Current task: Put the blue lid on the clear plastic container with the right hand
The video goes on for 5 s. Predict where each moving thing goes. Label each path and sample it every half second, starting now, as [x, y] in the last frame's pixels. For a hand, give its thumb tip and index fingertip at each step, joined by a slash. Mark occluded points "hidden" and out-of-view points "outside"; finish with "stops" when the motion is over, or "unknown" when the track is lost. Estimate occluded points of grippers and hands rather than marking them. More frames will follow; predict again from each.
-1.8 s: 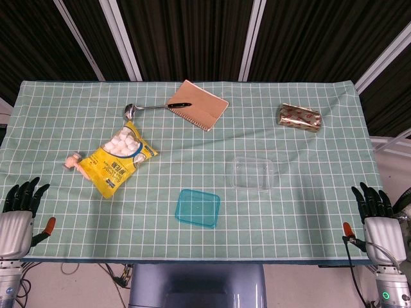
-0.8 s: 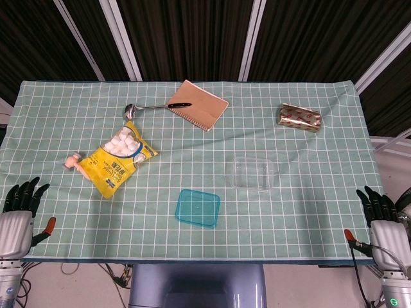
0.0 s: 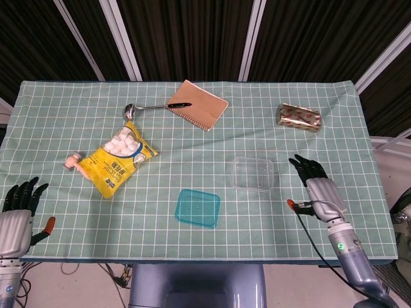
right robot hand: [288, 200]/[289, 159] [263, 209]/[259, 167] [253, 214]/[246, 171] [234, 218]/[227, 176] [217, 222]/[211, 181] [211, 225]/[205, 185] [204, 226]/[199, 186] [200, 227]/[197, 188] [197, 229]/[195, 189] [194, 228]/[194, 188] [193, 228]/[194, 188]

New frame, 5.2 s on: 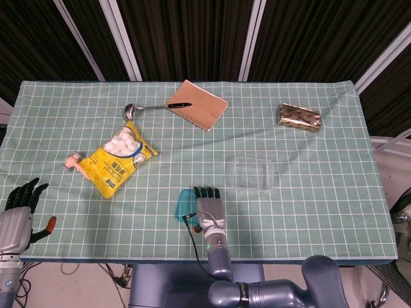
blue plastic lid: [198, 208] [198, 208] [198, 208] [198, 207] [199, 208] [199, 206] [196, 202] [203, 183] [227, 163] [253, 162] [260, 162]
left robot hand: [54, 218]/[48, 184] [54, 218]/[48, 184] [54, 218]/[48, 184] [53, 218]/[48, 184] [53, 218]/[48, 184] [53, 218]/[48, 184] [53, 218]/[48, 184] [53, 217]/[47, 184] [51, 216]/[46, 184] [50, 215]/[44, 183] [47, 216]/[40, 183]
right robot hand: [193, 227]/[195, 187] [193, 227]/[195, 187] [195, 227]/[195, 186] [195, 227]/[195, 187] [196, 227]/[197, 188] [196, 226]/[197, 185] [194, 223]/[195, 180] [202, 205]/[202, 160] [225, 185]/[228, 140] [254, 182]/[248, 138] [260, 182]/[257, 140]

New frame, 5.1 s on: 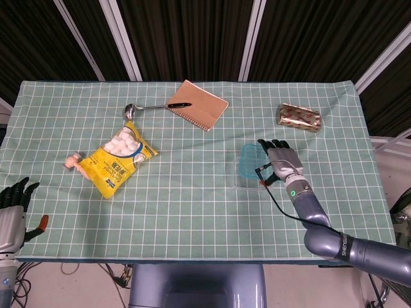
blue plastic lid: [261, 162] [256, 170] [253, 172] stops
right robot hand: [261, 182]/[258, 140] [255, 189]/[253, 148] [253, 191]/[250, 151] stops

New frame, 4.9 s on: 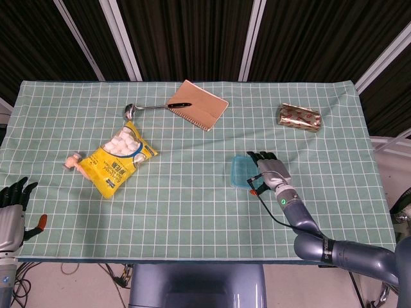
right robot hand: [250, 191]/[247, 152] [253, 189]/[249, 152] [255, 185]/[250, 153] [256, 185]/[251, 152] [263, 175]/[259, 151] [269, 169]/[267, 160] [271, 170]/[271, 166] [272, 179]/[272, 176] [268, 181]/[268, 178] stops

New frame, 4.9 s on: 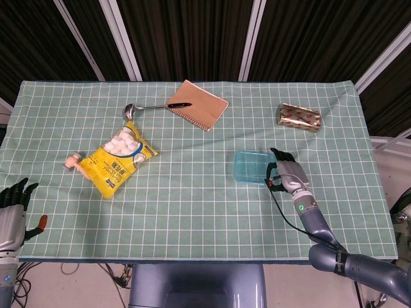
right robot hand: [268, 182]/[268, 178] [266, 178]/[265, 175] [255, 175]/[254, 171] [242, 177]/[241, 174] [239, 179]/[238, 176] [239, 178]/[238, 175] [243, 169]/[242, 166] [245, 157]/[244, 154] stops

